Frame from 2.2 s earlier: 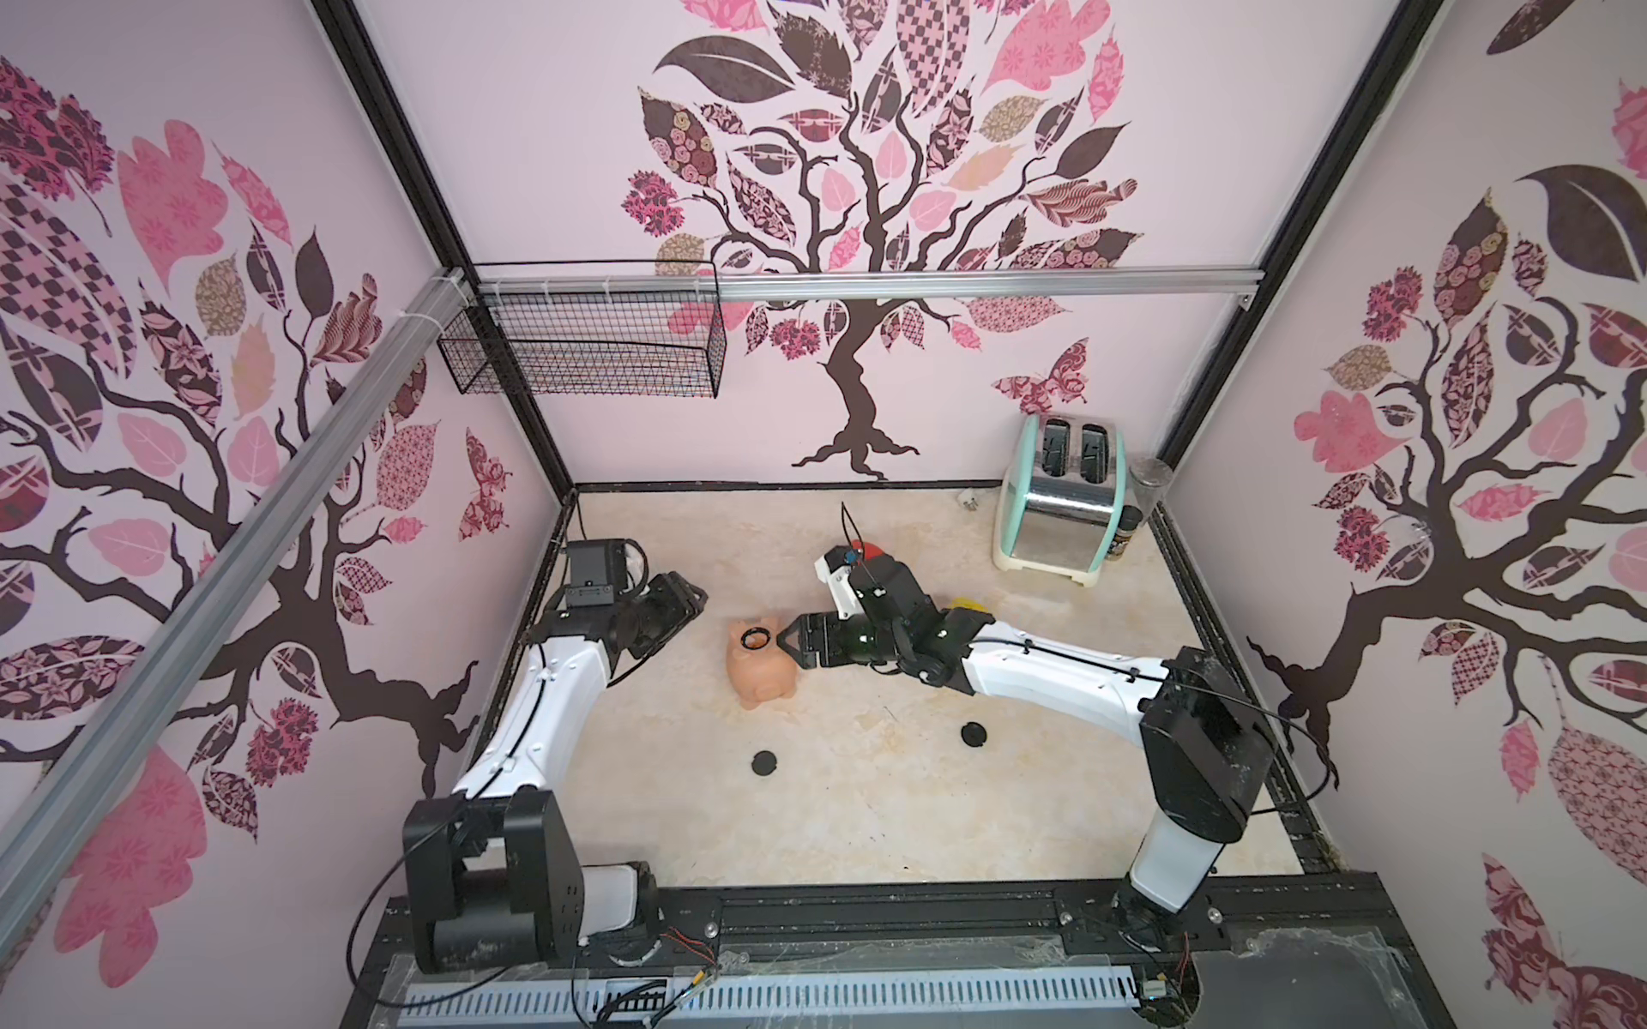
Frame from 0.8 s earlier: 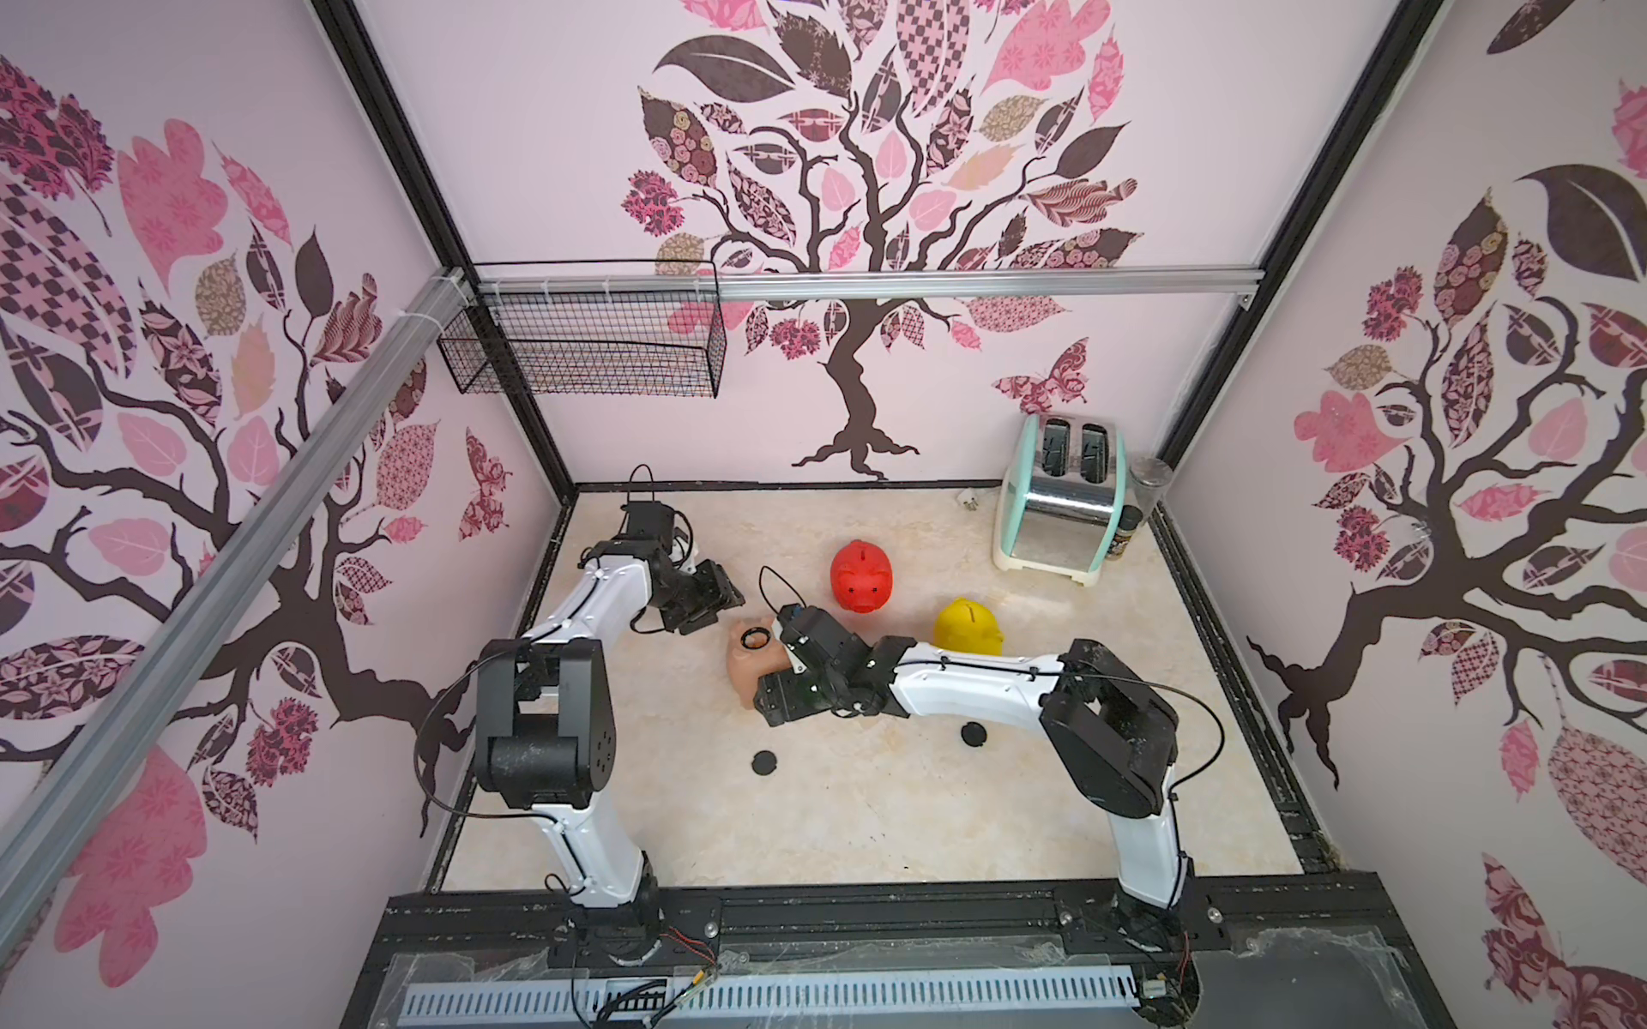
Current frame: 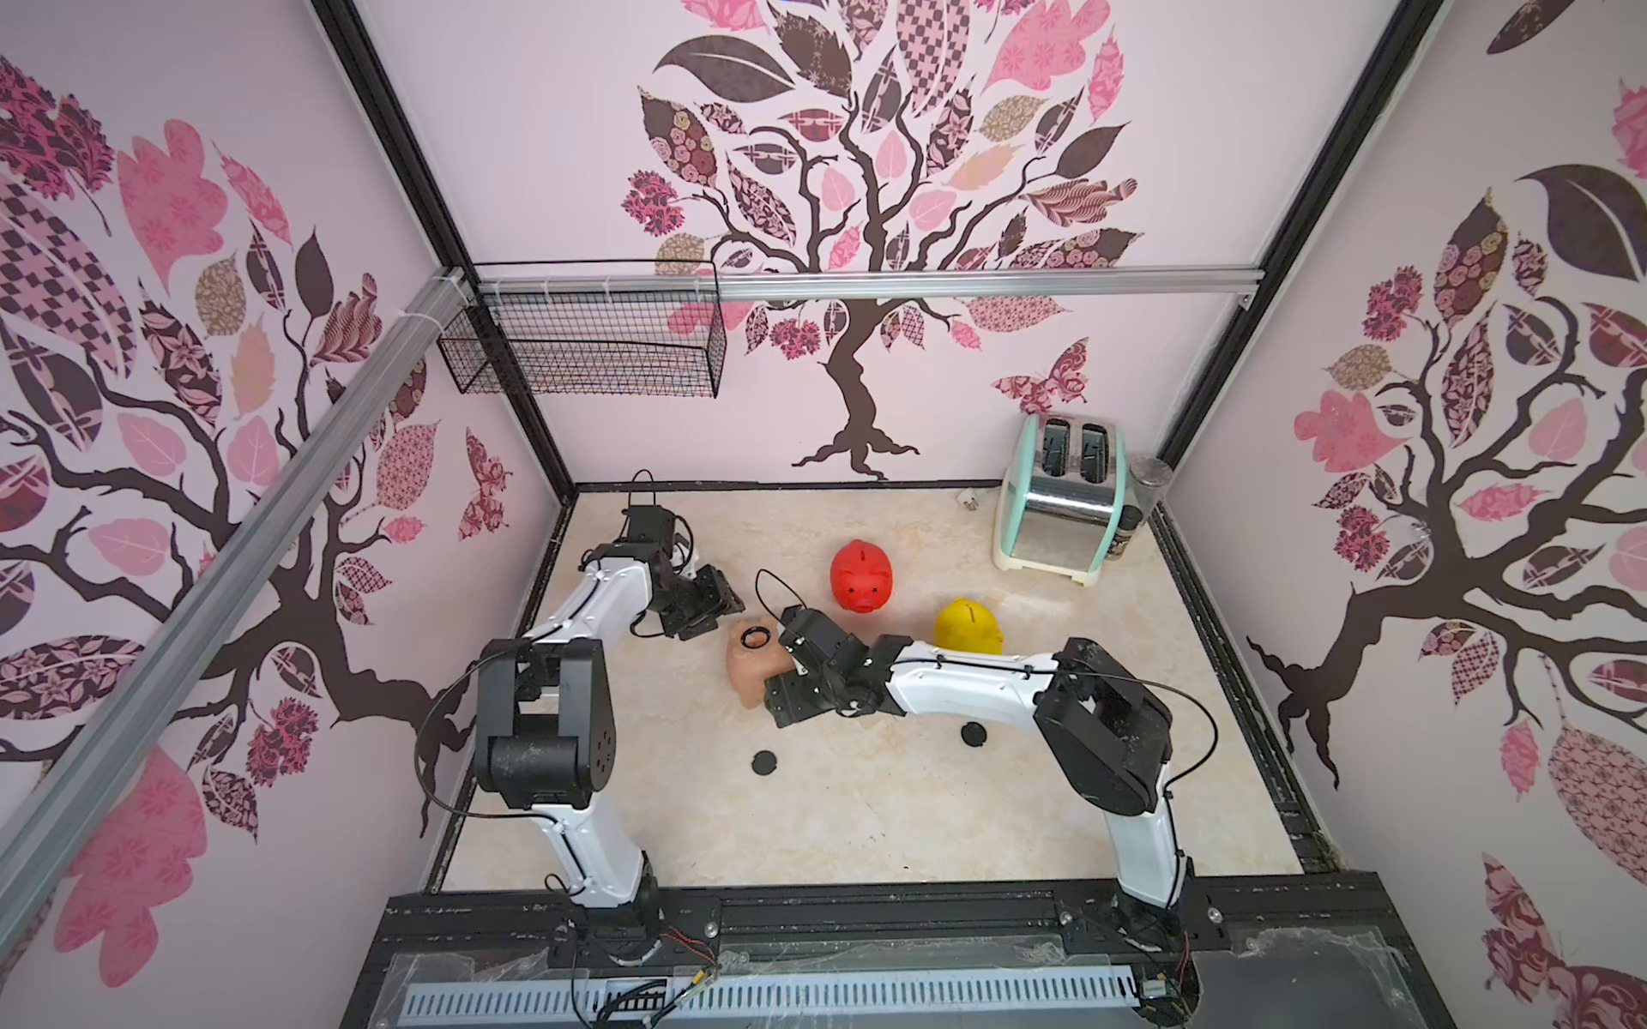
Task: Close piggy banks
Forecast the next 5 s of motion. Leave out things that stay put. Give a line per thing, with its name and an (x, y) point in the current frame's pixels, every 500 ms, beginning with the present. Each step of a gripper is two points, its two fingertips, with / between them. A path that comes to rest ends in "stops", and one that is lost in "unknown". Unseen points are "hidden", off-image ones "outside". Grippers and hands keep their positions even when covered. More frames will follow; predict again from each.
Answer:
robot's left gripper: (716, 623)/(742, 607) (716, 624)/(742, 607) (716, 624)/(742, 608) (714, 625)/(740, 609) (709, 623)/(736, 608) (723, 569)/(751, 558) (738, 598)/(764, 590) (745, 622)/(770, 615) (736, 631)/(764, 624) (703, 632)/(738, 622) (686, 629)/(722, 618)
robot's right gripper: (763, 700)/(808, 682) (743, 691)/(790, 672) (754, 694)/(800, 676) (773, 686)/(820, 669) (787, 684)/(833, 668) (794, 695)/(840, 679) (780, 707)/(825, 691) (772, 701)/(817, 685) (787, 688)/(831, 674) (780, 666)/(825, 654) (793, 672)/(838, 660)

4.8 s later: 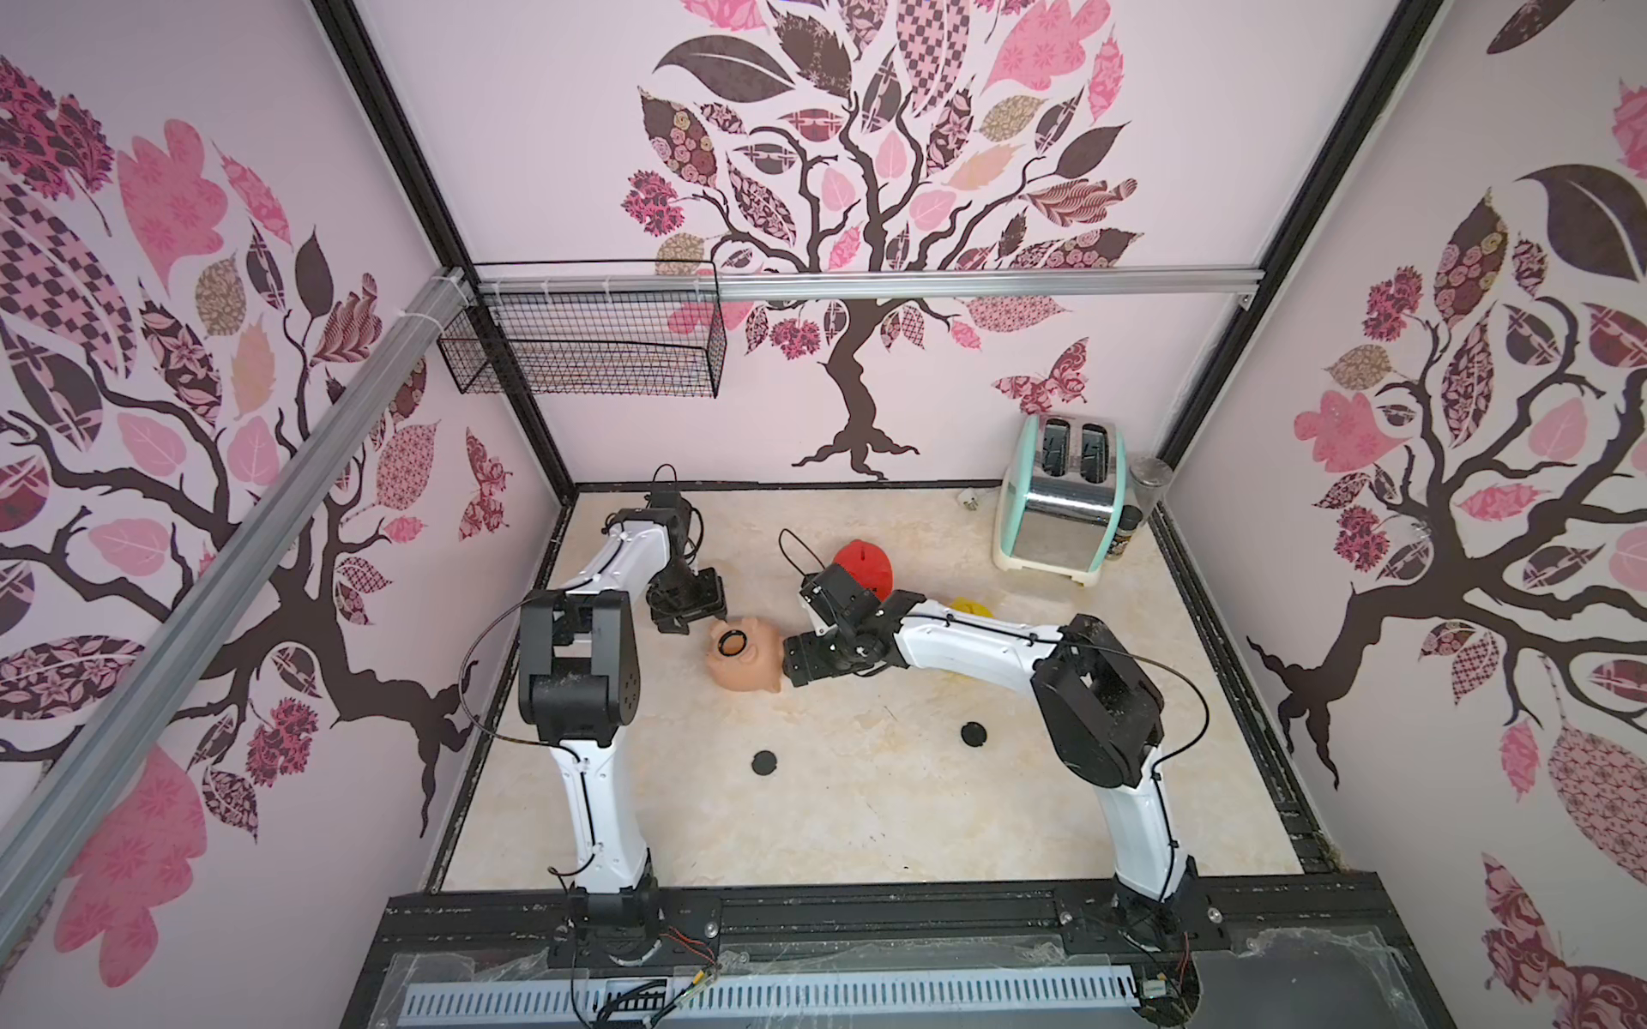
robot's left gripper: (687, 630)/(722, 619) (688, 629)/(722, 618) (689, 632)/(722, 621) (690, 633)/(723, 623) (686, 641)/(719, 631) (675, 655)/(710, 644) (671, 678)/(708, 667) (657, 684)/(695, 671) (629, 676)/(668, 658) (622, 679)/(662, 660) (604, 677)/(644, 656)
robot's right gripper: (782, 665)/(826, 653) (785, 695)/(830, 680) (769, 708)/(813, 693) (768, 691)/(810, 679) (777, 670)/(818, 660) (778, 655)/(819, 646) (773, 640)/(814, 631) (769, 638)/(812, 629) (821, 656)/(857, 645) (797, 766)/(816, 752) (765, 764)/(775, 752)

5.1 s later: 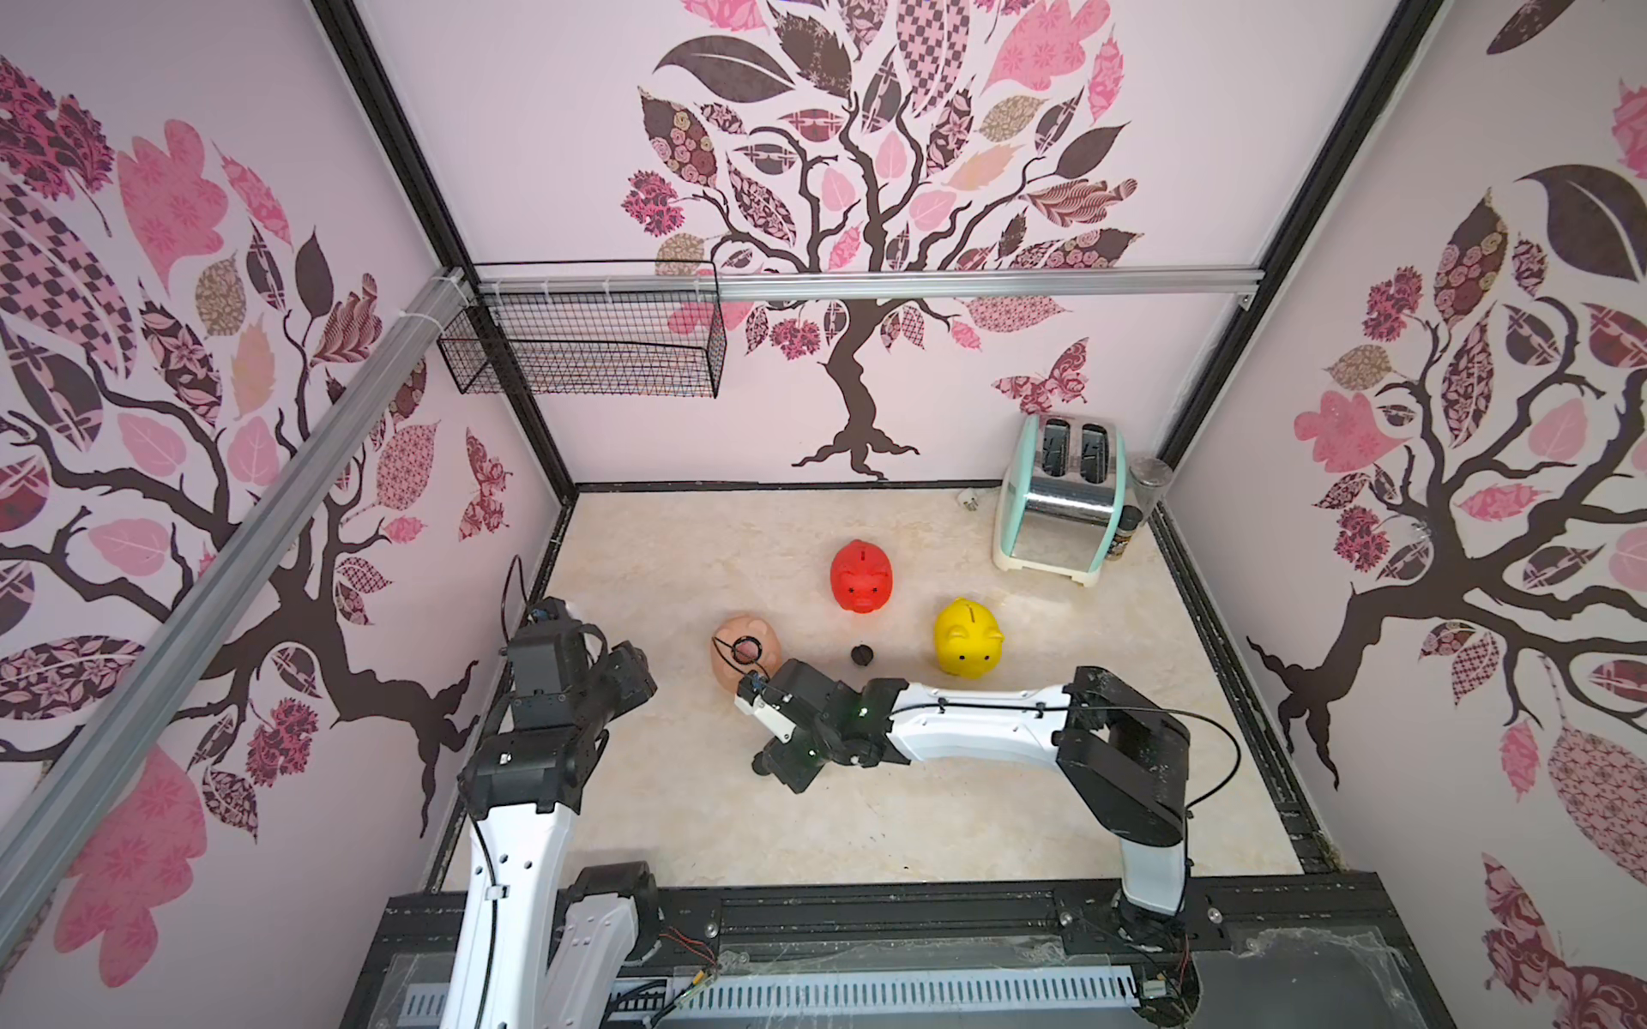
black round plug: (764, 761) (764, 761) (764, 761) (764, 761) (764, 762) (764, 766) (805, 775) (840, 757) (846, 746) (845, 716) (810, 669)
robot's left gripper: (603, 677)/(642, 656) (600, 677)/(640, 656) (599, 676)/(639, 656) (600, 676)/(639, 656) (600, 676)/(639, 656) (600, 676)/(639, 656) (600, 676)/(639, 656) (600, 676)/(639, 656) (605, 676)/(644, 656) (616, 676)/(653, 656) (659, 664)/(684, 638)
robot's right gripper: (762, 764)/(771, 752) (753, 762)/(762, 750) (754, 767)/(762, 756) (751, 766)/(758, 755) (758, 757)/(761, 752) (761, 756)/(763, 753) (802, 761)/(802, 761) (837, 742)/(837, 742) (845, 733)/(845, 733) (837, 701)/(837, 701) (800, 649)/(800, 649)

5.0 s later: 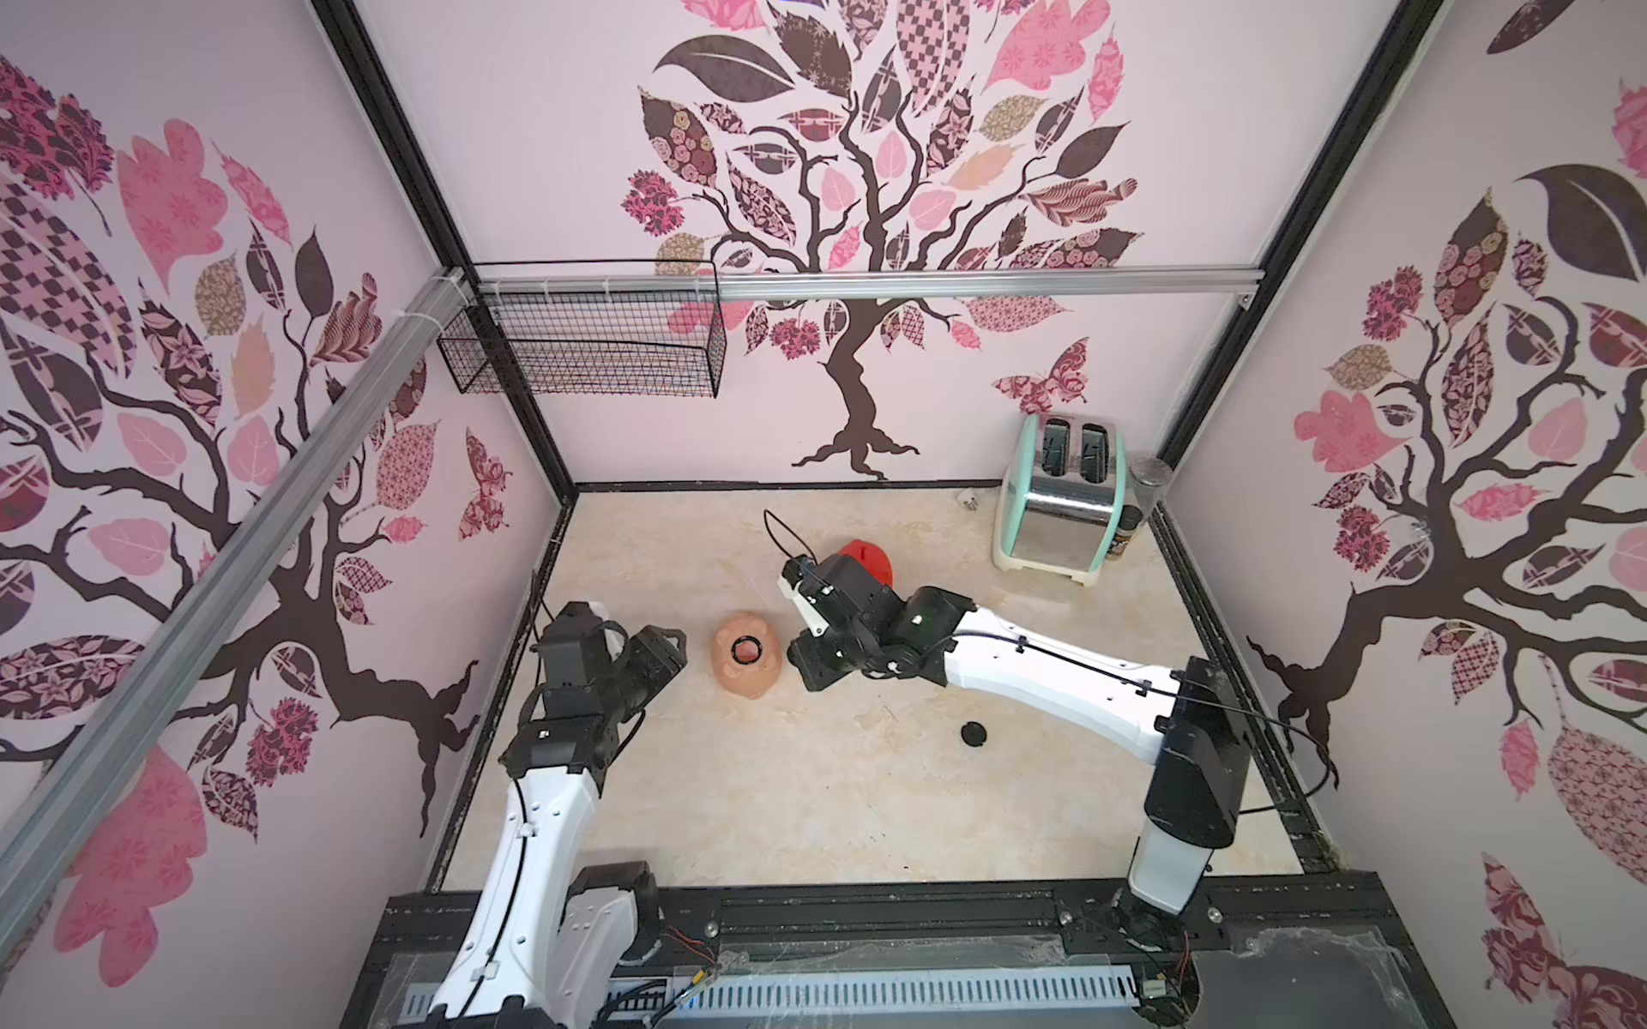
black round plug: (808, 666) (767, 656) (748, 649) stops
robot's left gripper: (659, 660)/(684, 635) (668, 653)/(689, 629) (681, 642)/(699, 620) (695, 638)/(713, 617) (702, 643)/(719, 621) (704, 646)/(721, 624) (705, 649)/(722, 627) (707, 651)/(726, 629) (713, 640)/(733, 618) (721, 631)/(742, 610) (724, 628)/(745, 609)
robot's right gripper: (796, 648)/(796, 648) (754, 639)/(754, 639) (745, 633)/(745, 633) (742, 636)/(742, 636) (739, 637)/(739, 637) (738, 637)/(738, 637) (742, 643)/(742, 643) (738, 640)/(738, 640) (740, 639)/(740, 639) stops

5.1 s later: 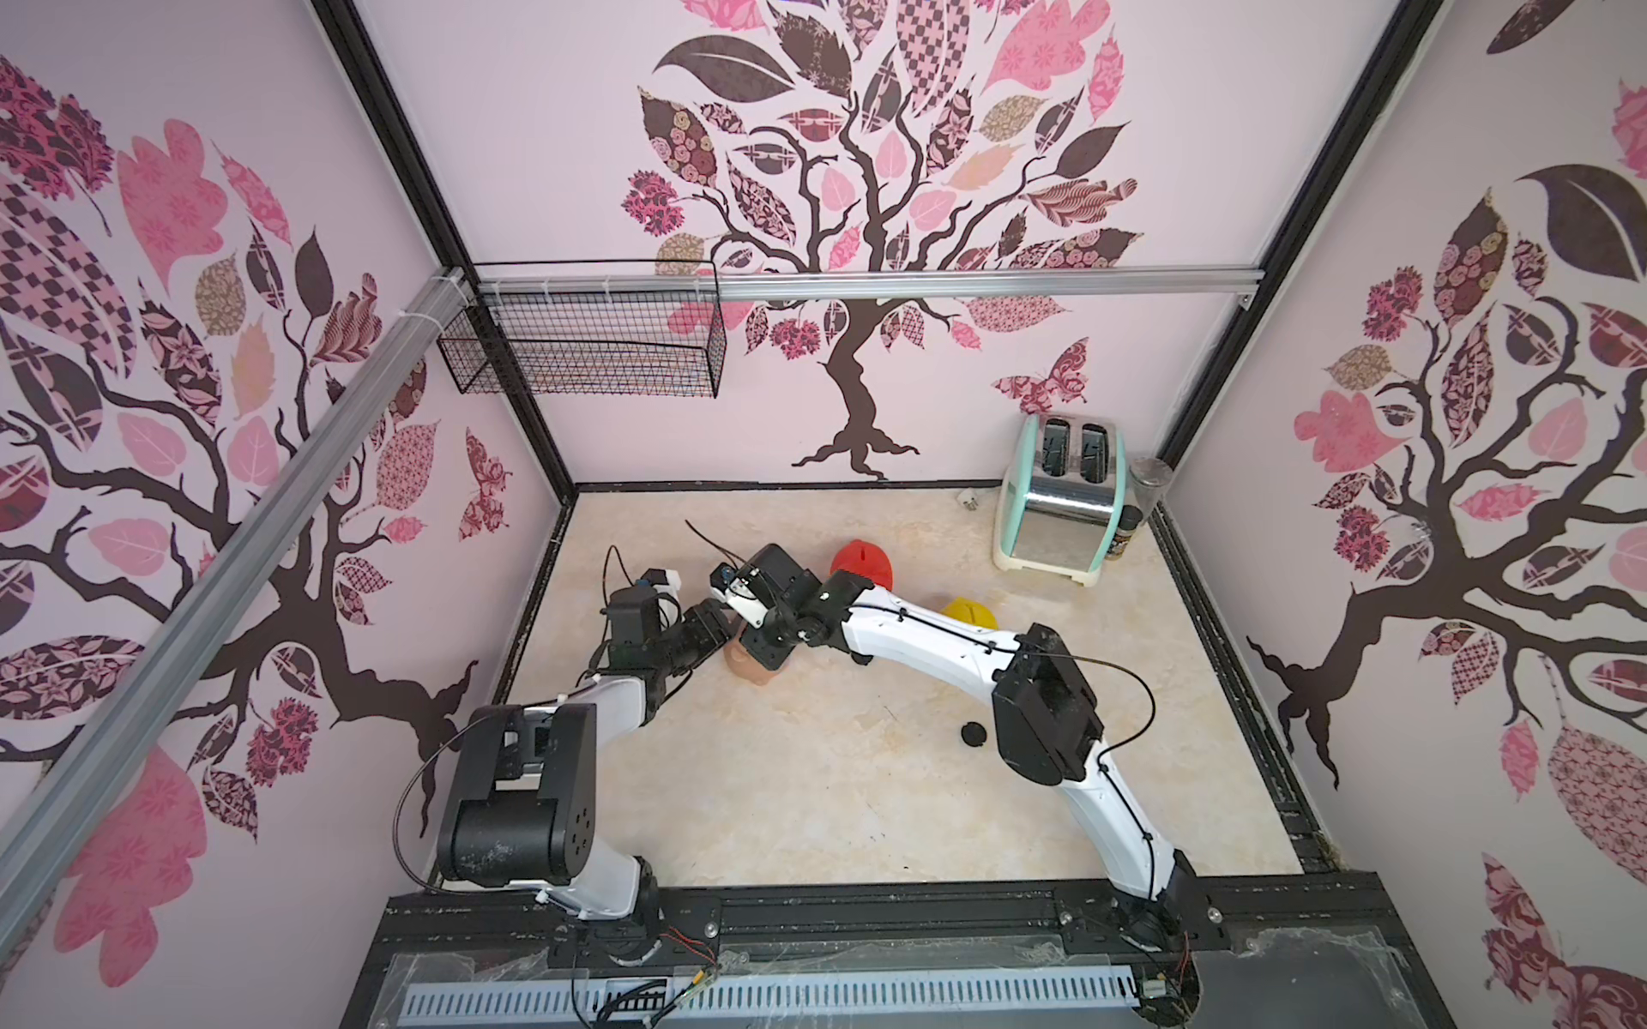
robot's left gripper: (724, 628)/(745, 609) (724, 628)/(746, 609) (725, 627)/(747, 609) (725, 627)/(747, 609) (733, 632)/(754, 614) (730, 644)/(754, 622) (702, 611)/(733, 588) (667, 659)/(711, 641) (625, 684)/(688, 656) (625, 685)/(686, 658) (676, 637)/(726, 617)
robot's right gripper: (750, 628)/(750, 628) (750, 622)/(750, 622) (751, 622)/(751, 622) (751, 621)/(751, 621) (750, 600)/(754, 600) (750, 548)/(782, 544) (828, 572)/(875, 561) (924, 616)/(986, 588) (953, 640)/(1016, 607) (951, 651)/(1015, 617) (930, 604)/(988, 593)

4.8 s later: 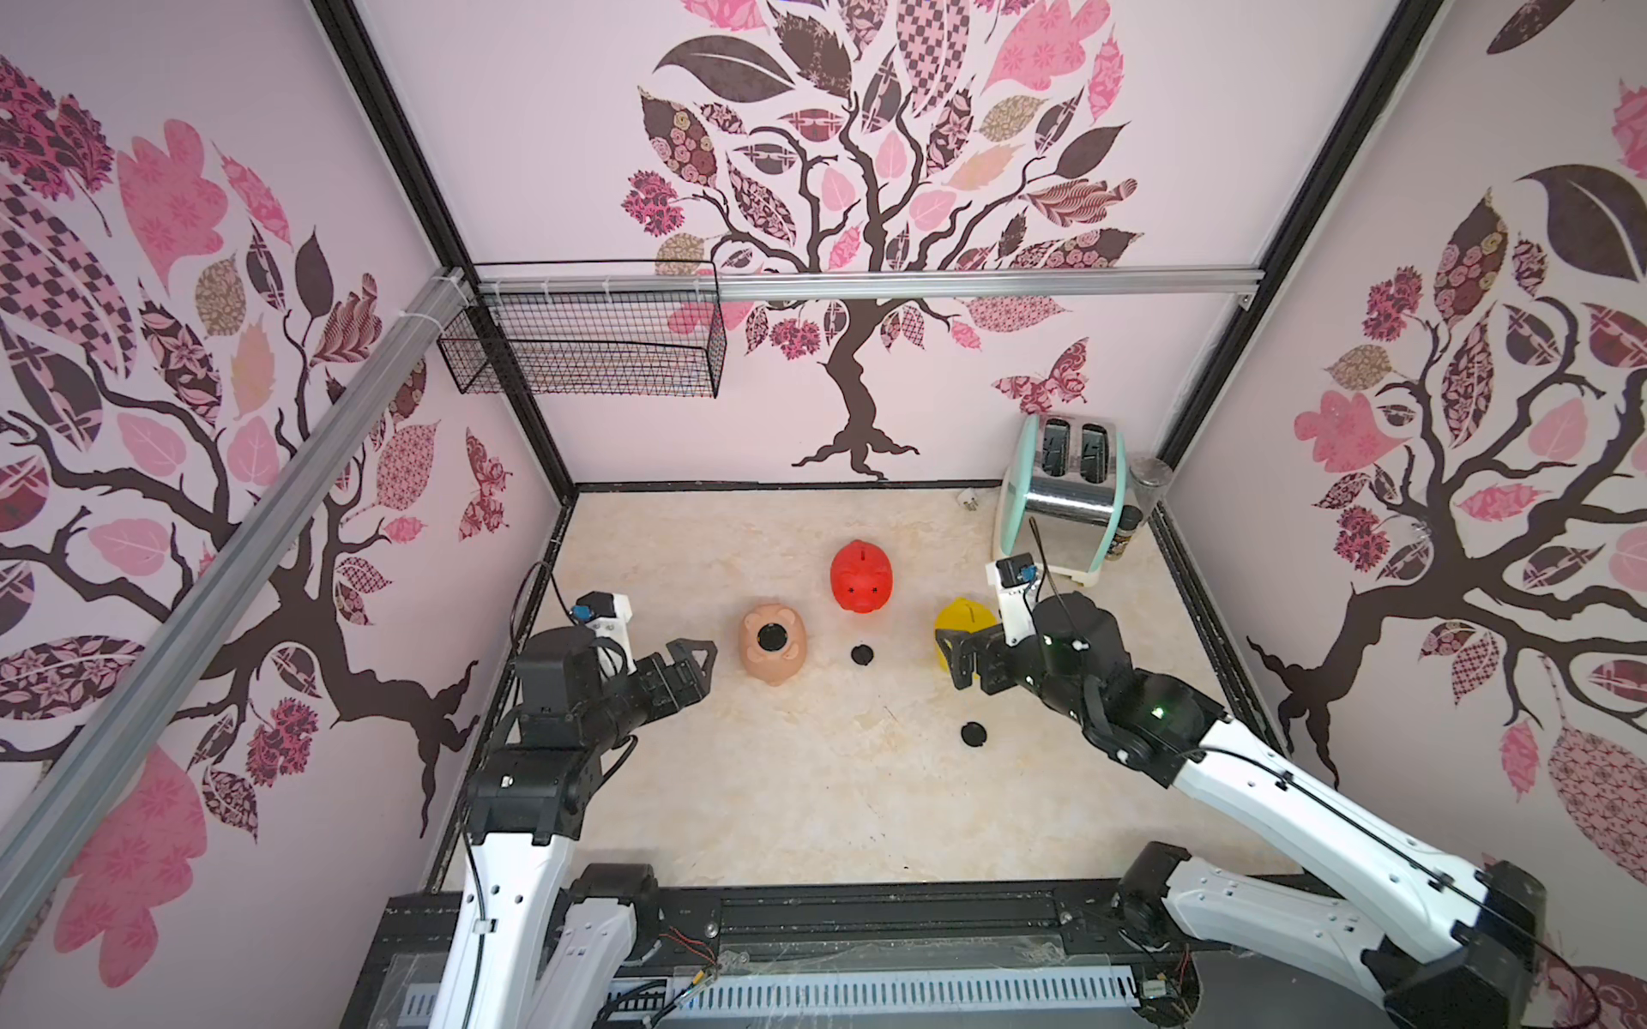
robot's left gripper: (662, 669)/(716, 647) (721, 573)/(761, 553) (811, 545)/(851, 534) (822, 571)/(852, 564) (827, 572)/(851, 566) (834, 572)/(852, 567) (831, 569)/(845, 564) (823, 565)/(836, 560) (815, 561)/(828, 555) stops
robot's right gripper: (940, 628)/(1000, 609) (901, 544)/(954, 545) (917, 532)/(965, 541) (913, 542)/(955, 555) (899, 536)/(936, 549) (895, 543)/(931, 557) stops

